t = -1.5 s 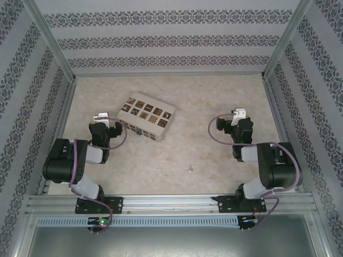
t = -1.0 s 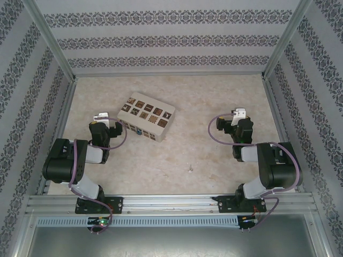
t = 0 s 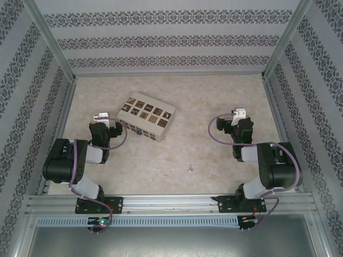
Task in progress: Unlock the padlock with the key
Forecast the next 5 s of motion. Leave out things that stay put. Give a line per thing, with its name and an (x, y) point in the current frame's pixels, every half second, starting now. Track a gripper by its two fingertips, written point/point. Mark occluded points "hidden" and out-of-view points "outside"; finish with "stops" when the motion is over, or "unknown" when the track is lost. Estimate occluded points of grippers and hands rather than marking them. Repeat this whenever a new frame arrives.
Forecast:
beige box with picture tiles: (146, 116) (146, 116) (146, 116) (146, 116) (148, 116) (150, 116) (152, 117) (155, 119) (158, 120) stops
small blue padlock: (139, 132) (139, 132) (139, 132) (139, 132) (144, 133) (149, 133) (152, 135) (155, 136) (159, 138) (157, 141) (157, 141)
robot's left gripper: (98, 122)/(116, 121) (94, 112)/(113, 110) (98, 94)/(116, 90) (111, 104)/(126, 99) (121, 114)/(134, 107) (125, 119)/(136, 112) (131, 125)/(143, 119) (135, 129)/(147, 122) (133, 129)/(146, 122) (133, 129)/(146, 122) (122, 123)/(136, 118)
robot's right gripper: (222, 116)/(240, 116) (228, 108)/(247, 110) (201, 109)/(216, 114) (167, 119)/(181, 124) (159, 117)/(173, 121) (160, 110)/(174, 114) (163, 104)/(177, 108) (164, 104)/(178, 106) (166, 114)/(181, 116) (168, 120)/(183, 122) (190, 123)/(207, 125)

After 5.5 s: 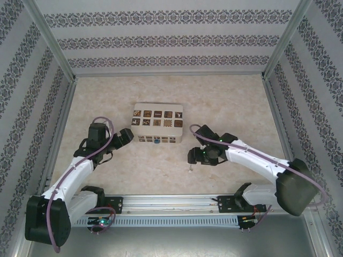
small silver key: (190, 169) hidden hidden hidden hidden hidden hidden (165, 104) (164, 104) stops
robot's left gripper: (117, 142)/(131, 134) (117, 143)/(130, 134) (116, 142)/(129, 134) (116, 143)/(130, 134) (117, 133)/(130, 126) (136, 113)/(144, 104) (153, 104)/(154, 90) (166, 103)/(163, 88) (166, 100)/(163, 89) (166, 98)/(164, 91) (165, 95)/(164, 93)
robot's right gripper: (191, 161)/(204, 162) (185, 169)/(194, 168) (189, 171)/(194, 170) (192, 171)/(194, 171) (191, 162)/(191, 162) (187, 130)/(187, 130) (180, 113)/(180, 112) (168, 107)/(168, 107) (161, 105)/(161, 105) stops

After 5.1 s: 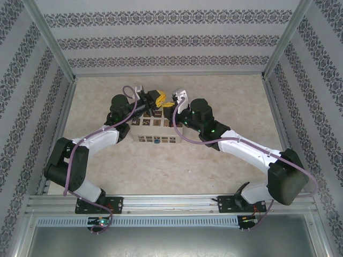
small blue padlock: (157, 141) (157, 141) (157, 141) (157, 141) (157, 141) (157, 141) (157, 141) (157, 141) (157, 141) (157, 140) (157, 134)
small silver key: (162, 104) (162, 105) (160, 105) (160, 105) (160, 105) (160, 106) (161, 107) (168, 114) (174, 120) (173, 121) (173, 125)
robot's left gripper: (165, 95)/(165, 94) (165, 97)/(165, 97) (163, 94)/(163, 94) (165, 95)/(165, 95) (165, 95)/(165, 95) (165, 96)/(165, 96) (165, 97)/(165, 97) (148, 100)/(154, 101) (142, 136)/(150, 138) (144, 140)/(153, 140) (145, 130)/(155, 130)
robot's right gripper: (162, 106)/(163, 106) (163, 108)/(165, 106) (172, 105)/(179, 103) (165, 109)/(169, 108) (160, 107)/(163, 107) (159, 107)/(160, 107) (161, 109)/(161, 109) (171, 117)/(171, 117) (177, 123)/(177, 123) (175, 123)/(175, 123) (175, 126)/(175, 126)

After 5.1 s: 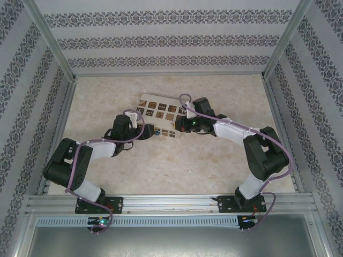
beige box with picture tiles: (161, 116) (160, 116) (160, 116) (160, 116) (160, 115) (161, 115) (162, 115) (163, 114) (164, 114) (168, 113) (171, 112)
small silver key: (173, 125) (171, 125) (168, 119) (167, 116) (167, 116) (167, 117) (167, 117) (167, 118) (168, 122) (172, 132) (174, 139)
robot's left gripper: (145, 128)/(154, 128) (143, 128)/(152, 128) (144, 134)/(152, 135) (150, 135)/(157, 136) (154, 132)/(160, 133) (157, 133)/(163, 134) (157, 133)/(163, 133) (158, 131)/(162, 131) (159, 131)/(161, 131) (162, 129)/(165, 128) (164, 130)/(167, 129)
robot's right gripper: (175, 127)/(175, 127) (173, 127)/(173, 127) (167, 116)/(168, 116) (168, 120)/(168, 120) (168, 121)/(168, 121) (168, 121)/(168, 121) (168, 121)/(168, 121) (168, 121)/(168, 121) (169, 118)/(169, 118) (174, 138)/(174, 138) (175, 141)/(175, 141)

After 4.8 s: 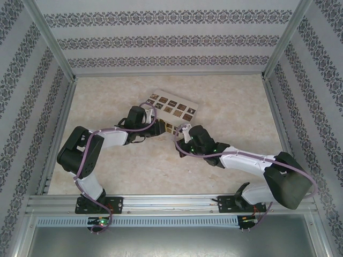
beige box with picture tiles: (170, 113) (172, 112) (172, 111) (172, 111) (171, 111) (171, 111) (171, 110) (169, 107) (166, 104) (166, 105) (169, 108)
robot's left gripper: (164, 130)/(166, 129) (165, 129)/(167, 128) (165, 129)/(168, 127) (165, 129)/(168, 127) (165, 129)/(168, 127) (165, 129)/(168, 128) (165, 128)/(167, 126) (163, 125)/(166, 123) (162, 122)/(164, 120) (163, 125)/(165, 123) (163, 130)/(167, 126)
robot's right gripper: (175, 143)/(176, 143) (175, 139)/(175, 139) (175, 138)/(175, 138) (172, 135)/(172, 135) (172, 133)/(172, 133) (171, 132)/(171, 132) (170, 130)/(170, 130) (168, 126)/(168, 126) (165, 123)/(165, 123) (166, 127)/(166, 127) (168, 131)/(168, 131)

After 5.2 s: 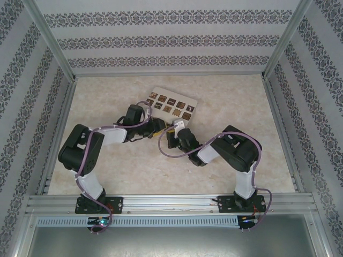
robot's left gripper: (161, 131)/(166, 127) (144, 125)/(149, 120) (143, 129)/(147, 125) (144, 128)/(148, 124) (146, 130)/(149, 125) (150, 129)/(152, 124) (155, 129)/(156, 124) (157, 128)/(158, 125) (159, 127)/(159, 126) stops
robot's right gripper: (168, 132)/(168, 132) (168, 133)/(168, 133) (164, 134)/(164, 134) (162, 134)/(162, 134) (161, 134)/(161, 134) (161, 134)/(161, 134) (160, 133)/(161, 133) (160, 132)/(160, 132) (160, 132)/(160, 132) (162, 130)/(165, 131) (167, 128)/(174, 126)

